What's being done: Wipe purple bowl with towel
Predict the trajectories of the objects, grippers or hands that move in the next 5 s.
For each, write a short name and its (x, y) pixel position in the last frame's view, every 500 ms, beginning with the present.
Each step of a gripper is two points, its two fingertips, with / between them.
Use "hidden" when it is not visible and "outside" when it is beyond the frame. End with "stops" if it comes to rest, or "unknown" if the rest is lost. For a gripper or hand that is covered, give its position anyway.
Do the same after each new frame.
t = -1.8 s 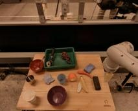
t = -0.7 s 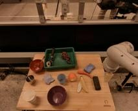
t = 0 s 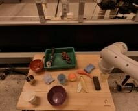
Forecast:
robot's right gripper: (102, 80)/(97, 64) (98, 80)/(92, 64) (91, 79)/(83, 64) (84, 79)/(76, 64) (79, 78)/(70, 65) (74, 77)/(65, 66) (70, 77)/(61, 67) (64, 75)/(59, 70) (59, 75)/(57, 73) (59, 79)/(52, 73) (56, 79)/(54, 78)

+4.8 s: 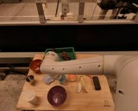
crumpled gray-blue towel: (49, 79) (49, 79) (49, 79) (49, 79) (49, 79) (49, 79) (49, 79) (49, 80) (50, 81) (51, 82) (52, 83)
robot's right gripper: (58, 79)/(54, 76) (55, 81)/(53, 79) (56, 79)/(45, 72) (52, 78)/(40, 71) (51, 79)/(40, 72) (51, 80)/(40, 73) (52, 81)/(42, 76) (50, 80)/(46, 78) (49, 79)/(46, 77) (48, 78)/(47, 78) (48, 80)/(46, 78)

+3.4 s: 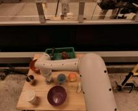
crumpled gray-blue towel: (49, 80) (50, 81) (51, 82) (51, 83) (52, 84) (53, 86) (54, 87) (54, 88) (55, 89) (56, 90) (56, 91)
robot's right gripper: (50, 80)/(46, 77) (50, 80)/(46, 78) (47, 78)/(47, 78) (48, 79)/(46, 78) (47, 80)/(46, 80) (48, 82)/(47, 81) (50, 83)/(49, 83) (52, 86)/(51, 85) (55, 87)/(54, 87) (56, 88)/(55, 88) (57, 89)/(56, 88)

